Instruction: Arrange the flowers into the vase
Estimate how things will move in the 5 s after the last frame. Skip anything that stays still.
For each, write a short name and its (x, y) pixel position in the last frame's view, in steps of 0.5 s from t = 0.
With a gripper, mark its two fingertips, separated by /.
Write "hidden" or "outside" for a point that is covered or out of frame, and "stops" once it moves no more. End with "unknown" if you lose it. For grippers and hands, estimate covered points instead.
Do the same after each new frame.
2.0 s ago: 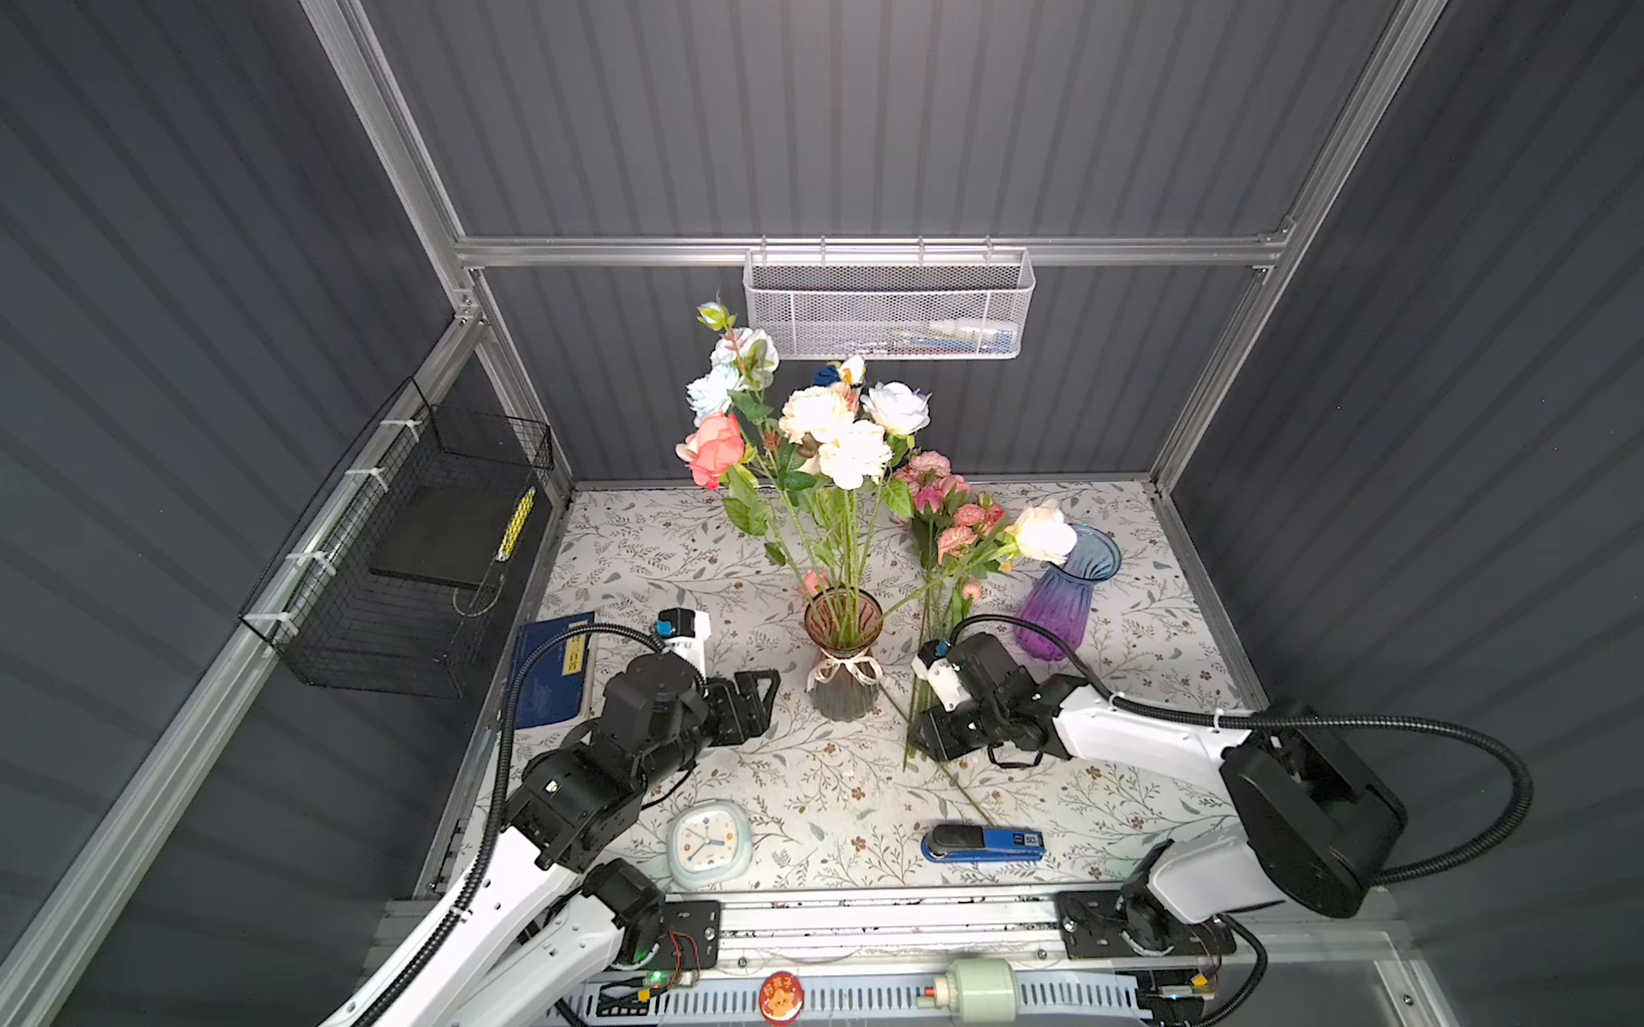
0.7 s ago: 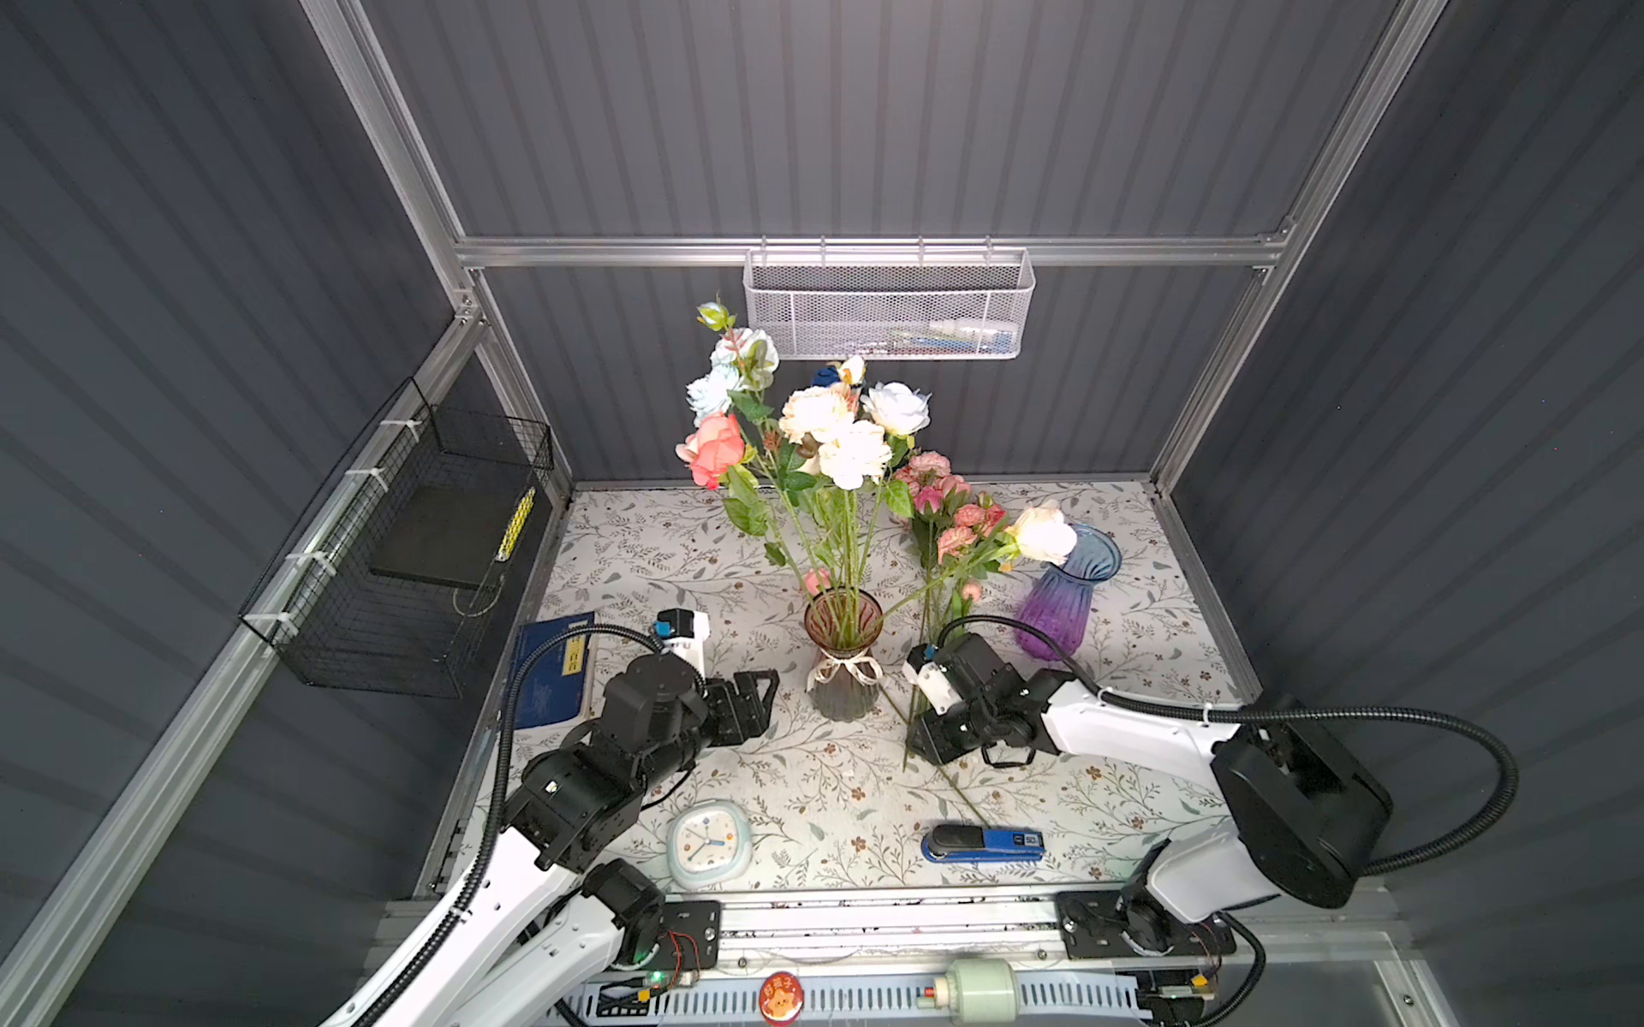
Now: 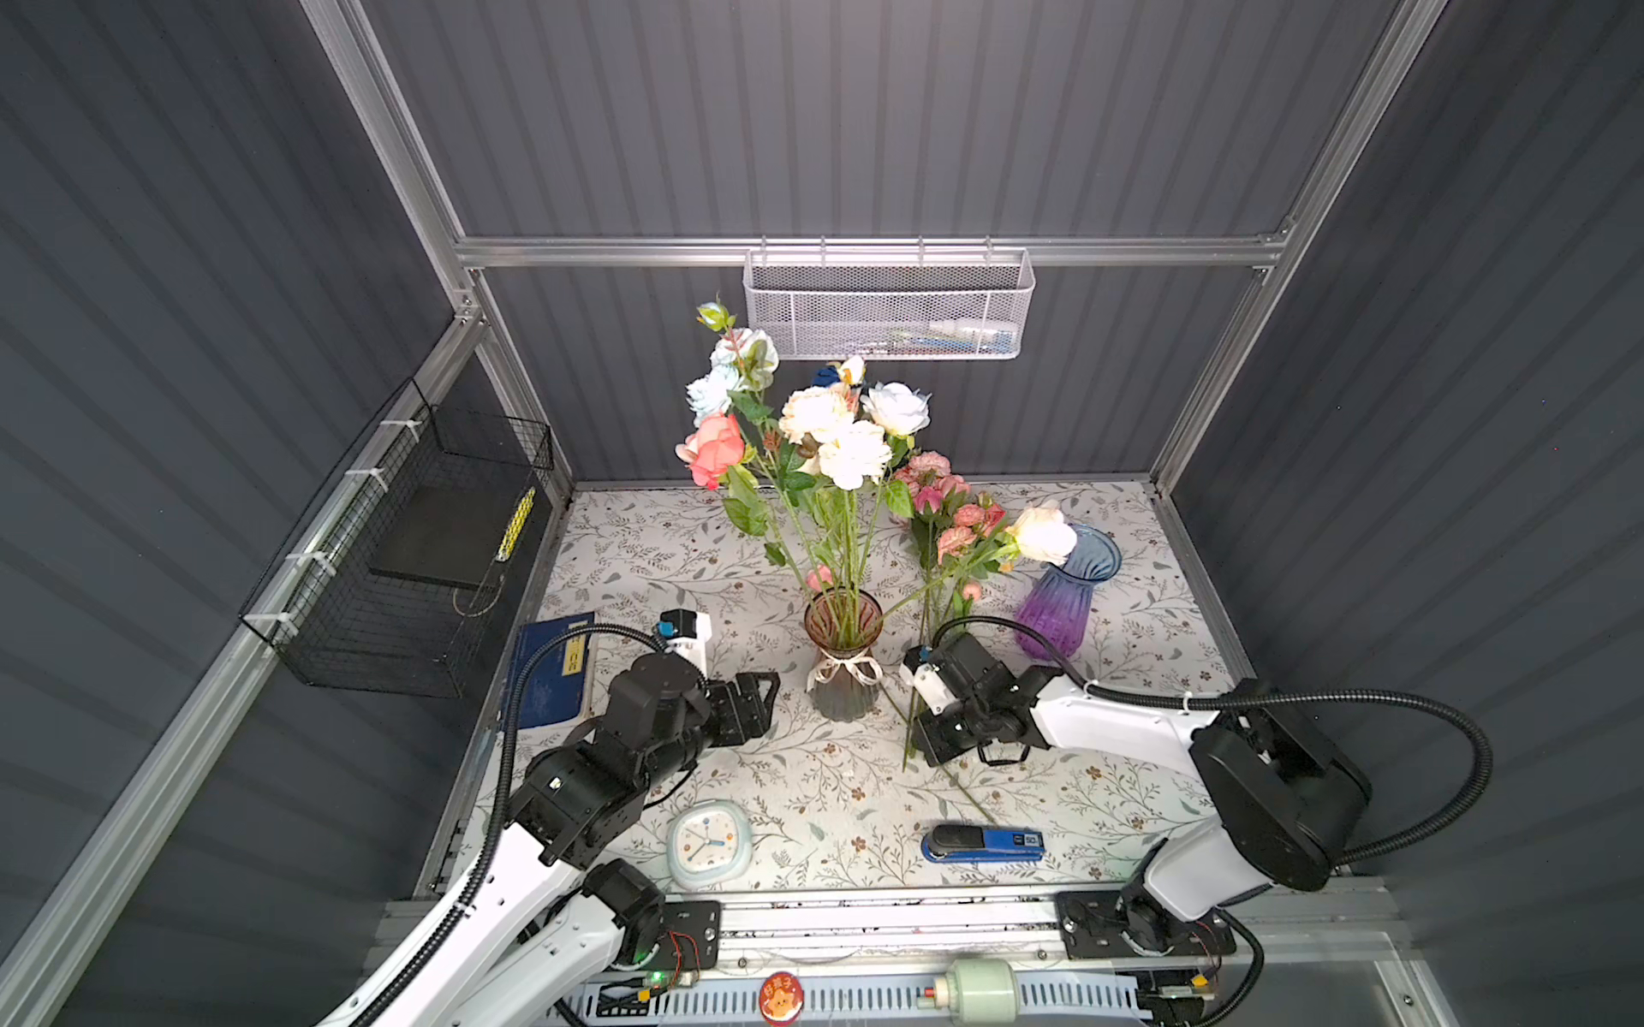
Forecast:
pale pink rose with broad leaves: (889, 686) (936, 660) (998, 613) (1104, 508) (1134, 440) (895, 432) (825, 429) (813, 407) (801, 385) (837, 426) (830, 529)
left gripper: (778, 675)/(768, 714) (778, 675)/(768, 714) (778, 671)/(767, 711) (780, 651)/(767, 692) (809, 609)/(788, 635) (866, 575)/(845, 544) (861, 552)/(846, 523) (844, 526)/(836, 509) (827, 501)/(825, 496) (843, 503)/(837, 498) (840, 573)/(835, 567)
right gripper: (912, 727)/(917, 719) (950, 716)/(954, 707) (996, 693)/(999, 683) (1060, 637)/(1063, 629) (1067, 613)/(1072, 605) (923, 629)/(928, 622) (894, 644)/(907, 628) (911, 657)/(936, 626) (927, 670)/(966, 624) (948, 673)/(981, 626) (953, 675)/(986, 629)

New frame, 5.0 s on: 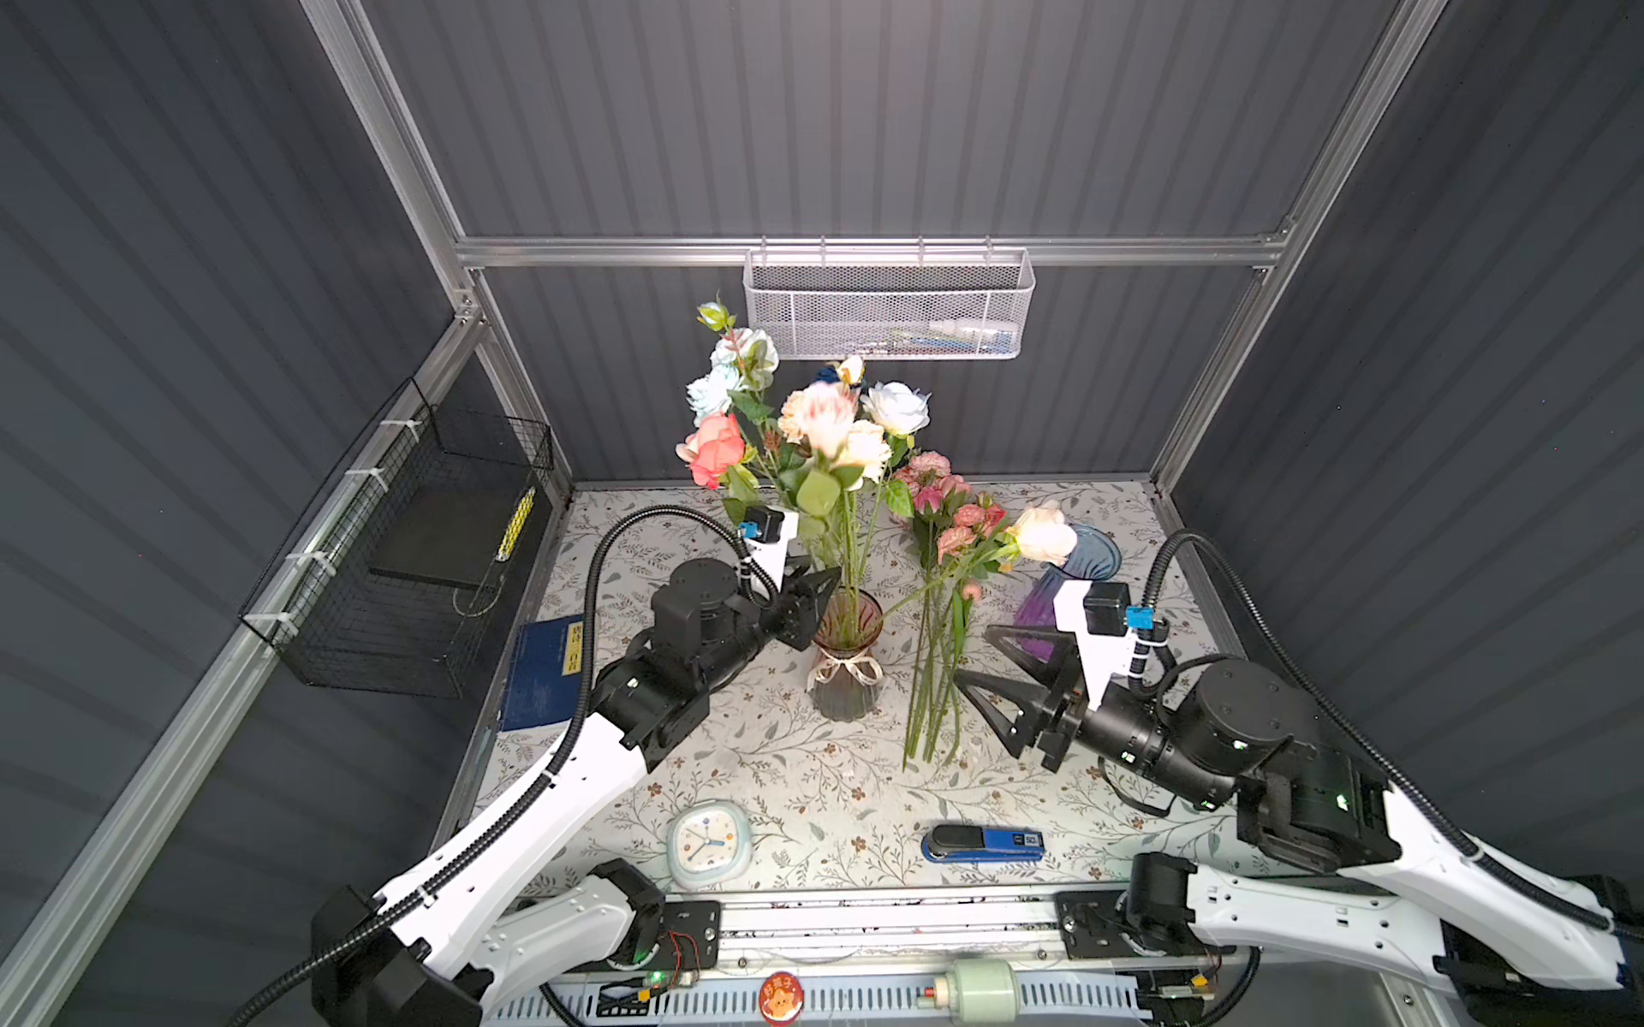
pale pink rose with broad leaves: (830, 529) (822, 549) (822, 549) (822, 549) (825, 549) (831, 549) (830, 541) (821, 496) (815, 472) (816, 461) (831, 455)
brown ribboned glass vase with bouquet: (843, 652) (843, 652) (843, 652) (843, 652) (843, 652) (843, 652) (843, 646) (853, 599) (860, 572) (860, 560) (855, 557)
left gripper: (840, 573)/(835, 567) (835, 578)/(791, 557) (819, 588)/(788, 574) (803, 597)/(785, 591) (803, 605)/(793, 601) (825, 608)/(817, 601) (821, 600)/(814, 591) (824, 555)/(816, 545) (826, 529)/(818, 519) (826, 519)/(818, 509) (830, 514)/(822, 504)
right gripper: (953, 675)/(986, 629) (930, 693)/(968, 644) (907, 680)/(938, 647) (884, 668)/(907, 650) (868, 650)/(884, 643) (860, 626)/(871, 618) (858, 605)/(868, 597) (862, 554)/(872, 544) (872, 527)/(882, 516) stops

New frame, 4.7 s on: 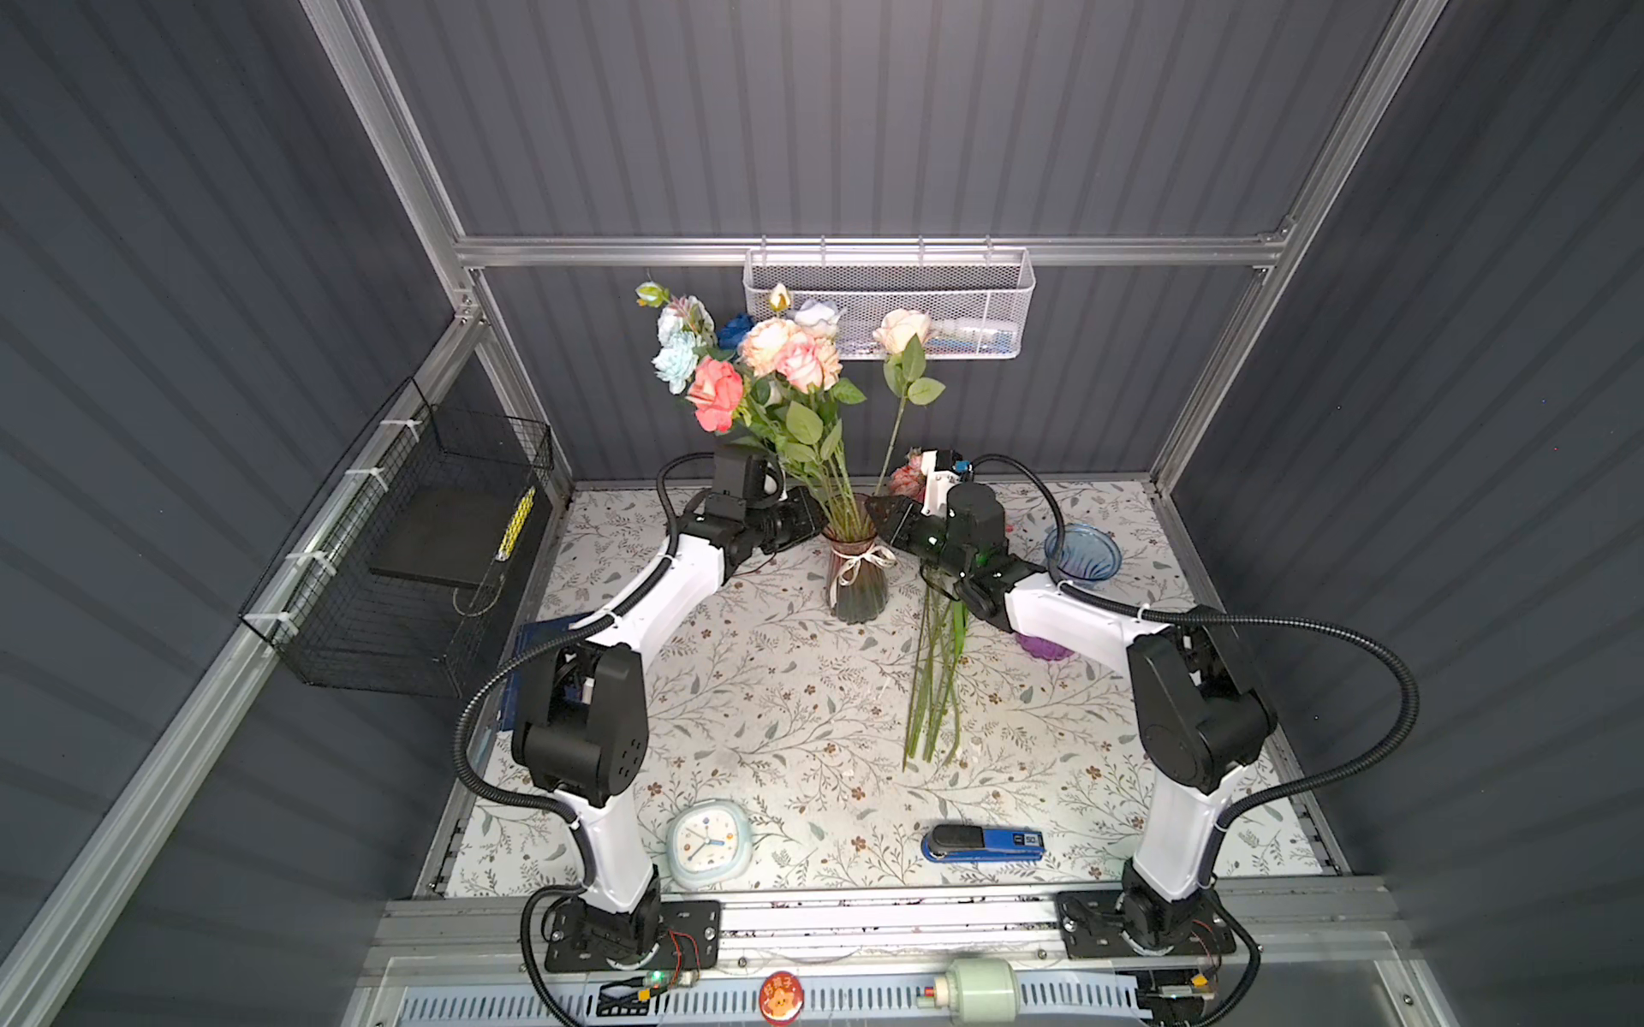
left gripper: (827, 516)/(819, 506) (833, 512)/(825, 502) (835, 505)/(824, 492) (830, 501)/(814, 485) (827, 503)/(811, 488) (819, 505)/(804, 490) (806, 536)/(790, 521) (801, 568)/(771, 560) (797, 611)/(754, 608) (796, 633)/(753, 631) (791, 644)/(749, 641)
right gripper: (871, 516)/(881, 506) (869, 522)/(881, 510) (867, 533)/(883, 517) (874, 542)/(895, 524) (887, 540)/(910, 529) (890, 547)/(915, 537) (901, 559)/(930, 552) (932, 591)/(967, 585) (970, 625)/(1011, 617) (1060, 596)/(1082, 571) (1079, 581)/(1100, 554)

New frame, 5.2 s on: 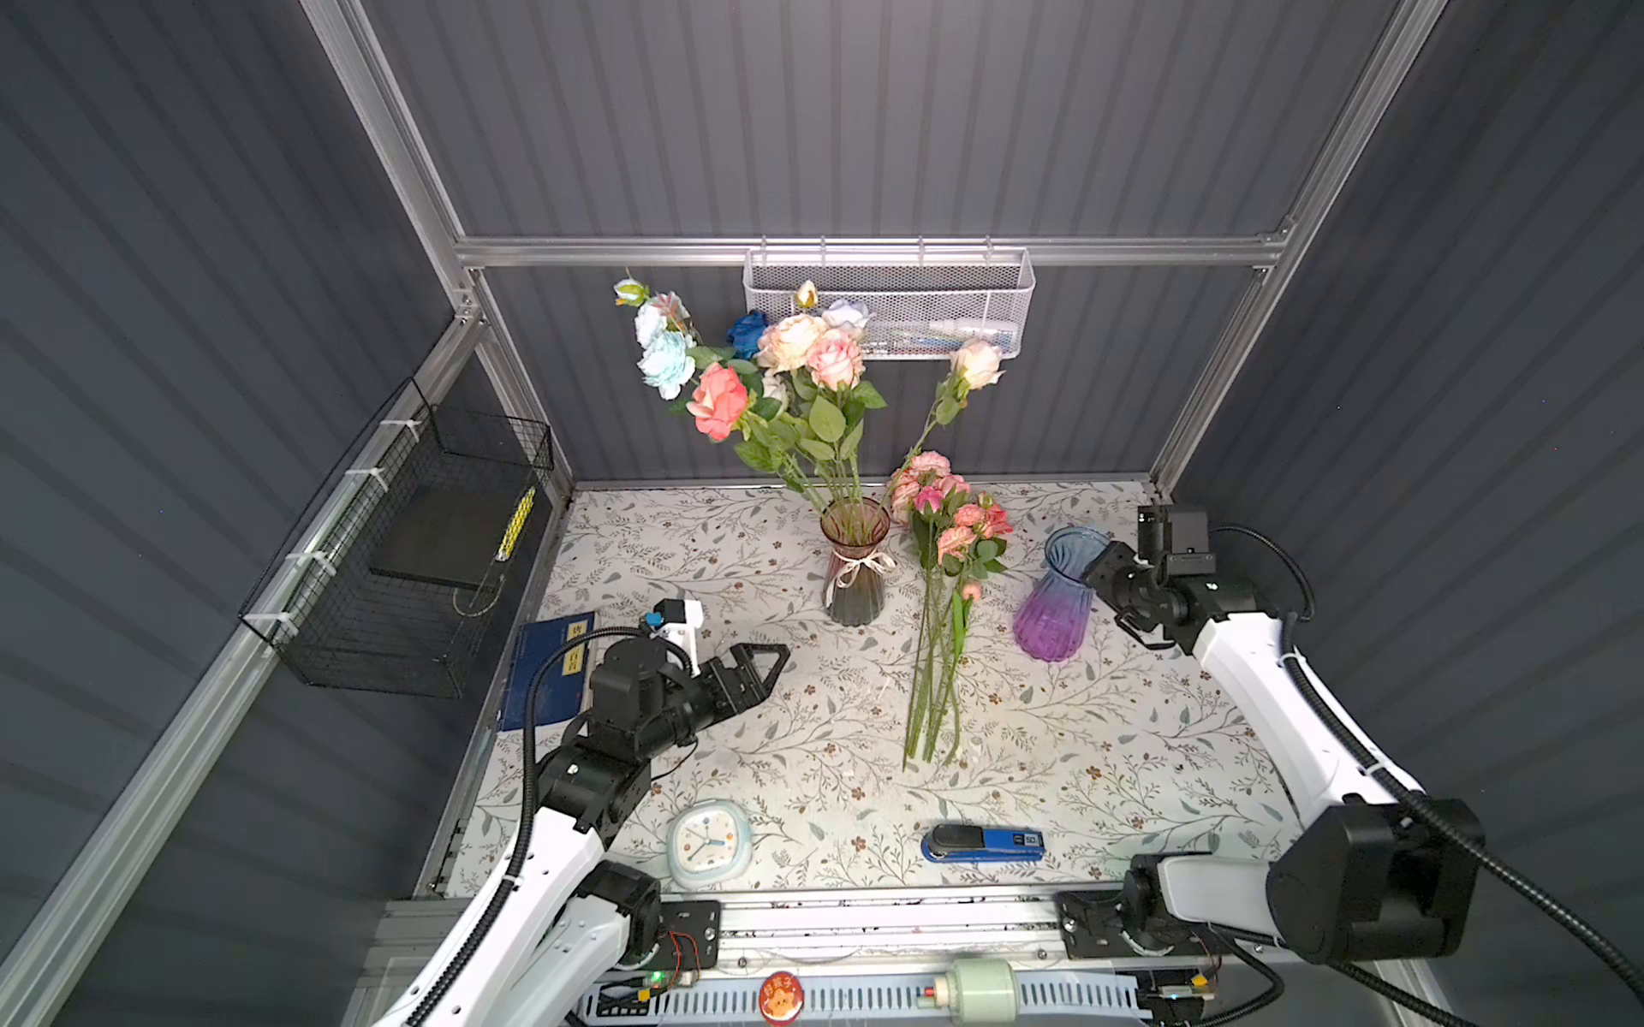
blue-purple glass vase: (1064, 593) (1061, 597) (1039, 607) (909, 653) (874, 694) stops
right gripper: (1079, 578)/(1102, 552) (1083, 598)/(1101, 579) (1069, 617)/(1081, 605) (944, 640)/(956, 632) (893, 659)/(902, 646) (883, 639)/(906, 616) (926, 628)/(954, 614) (920, 628)/(937, 612) (913, 634)/(927, 617) (921, 637)/(927, 626) (934, 634)/(939, 624)

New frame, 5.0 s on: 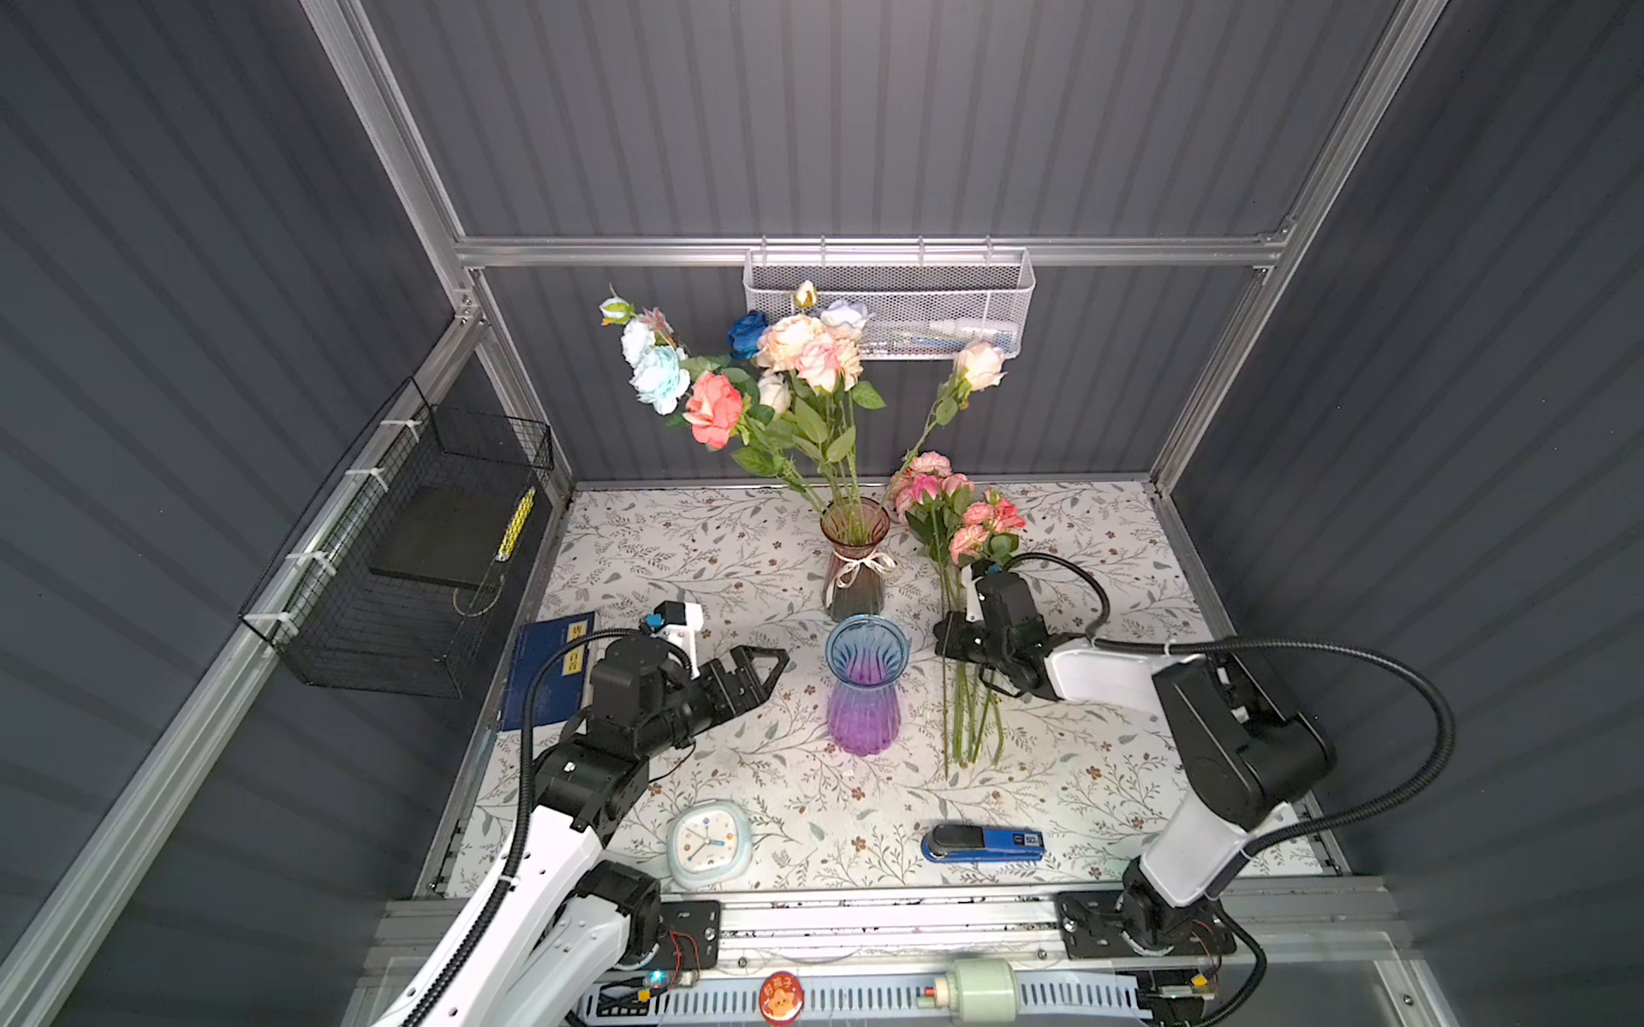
hot pink rose: (940, 616) (1017, 585) (1058, 541) (994, 503) (847, 530) (829, 534) (805, 478) (781, 422) (825, 498) (834, 533) (843, 565)
left gripper: (786, 652)/(745, 647) (786, 652)/(745, 647) (792, 630)/(751, 625) (817, 596)/(784, 585) (853, 598)/(836, 576) (849, 574)/(843, 566) (831, 534)/(826, 529) (816, 471)/(811, 466) (837, 519)/(832, 514) (825, 540)/(795, 532) (813, 564)/(760, 554)
right gripper: (935, 634)/(940, 624) (997, 616)/(1002, 606) (1028, 588)/(1033, 580) (969, 580)/(974, 572) (857, 614)/(862, 607) (829, 617)/(839, 604) (867, 642)/(889, 613) (963, 637)/(992, 606) (958, 642)/(994, 614) (955, 637)/(990, 620) (953, 633)/(985, 627)

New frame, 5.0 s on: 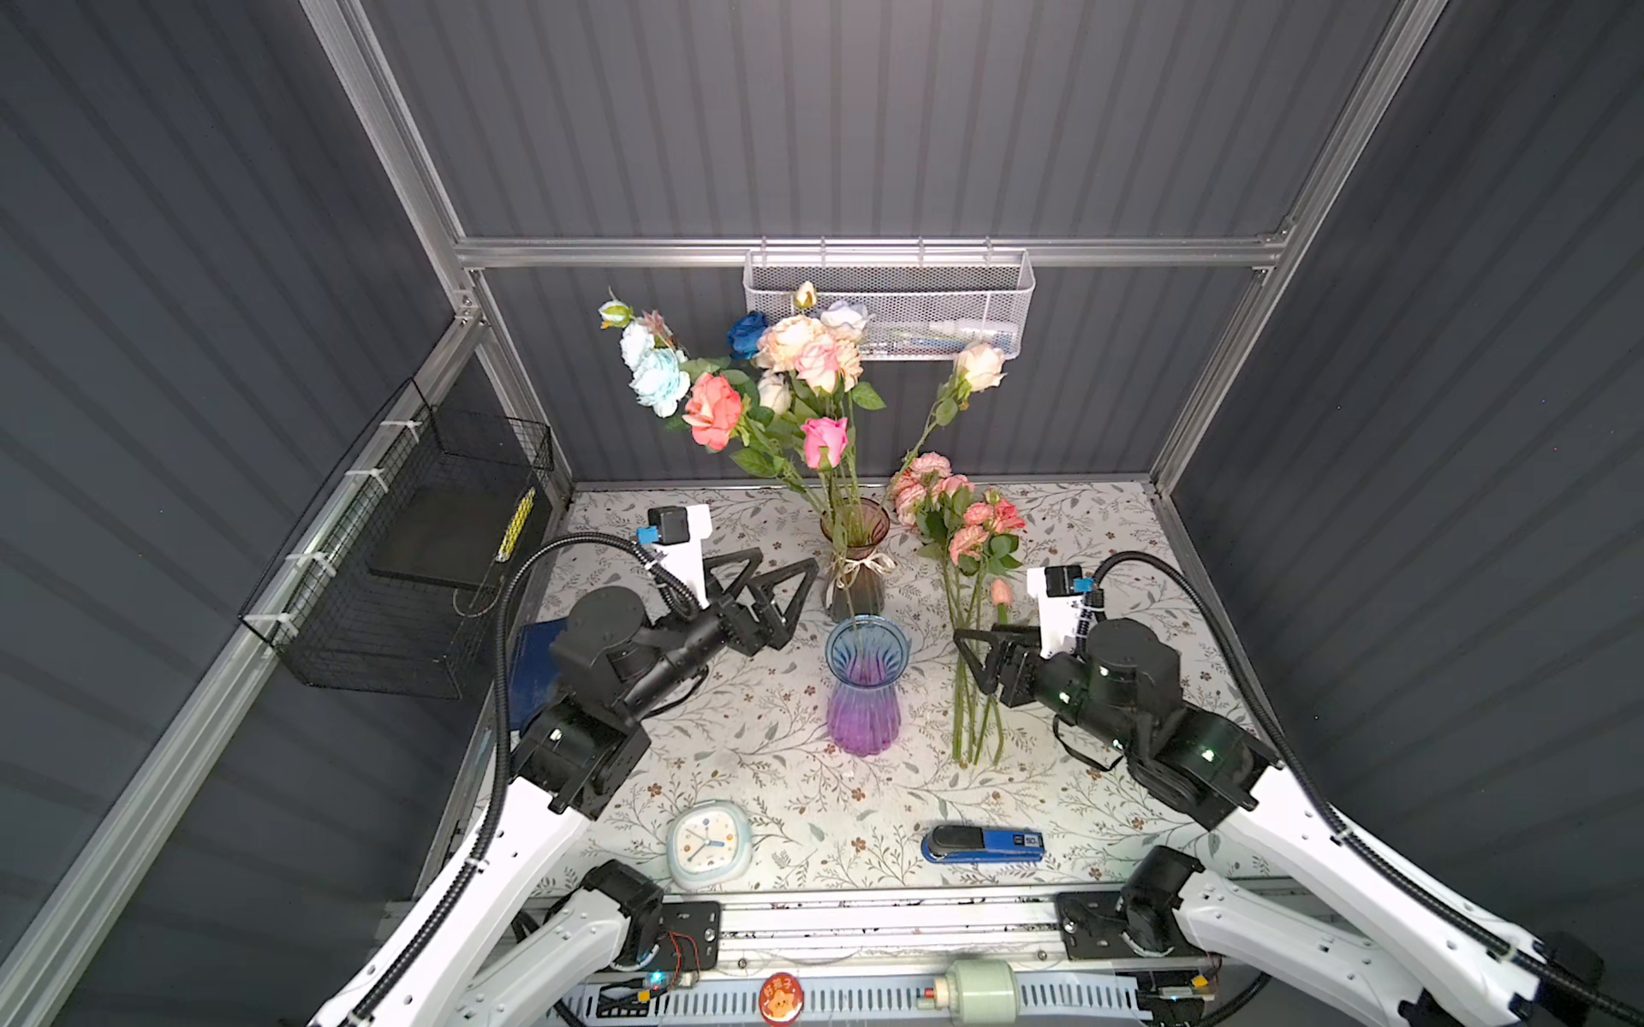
light pink rosebud stem: (958, 611) (958, 611) (958, 611) (961, 606) (989, 576) (1077, 529) (1111, 479) (996, 426) (862, 450) (853, 548) (853, 565)
left gripper: (814, 560)/(760, 549) (798, 622)/(750, 615) (794, 640)/(748, 637) (793, 642)/(747, 640) (790, 642)/(744, 642) (785, 642)/(739, 642) (782, 642)/(734, 644) stops
right gripper: (953, 632)/(986, 626) (949, 645)/(968, 626) (938, 615)/(947, 593) (942, 619)/(947, 605) (971, 605)/(977, 595) (1037, 573)/(1044, 565) (1050, 547)/(1057, 539) (949, 528)/(957, 520) (847, 541)/(854, 533) (831, 591)/(845, 577) (876, 614)/(915, 583)

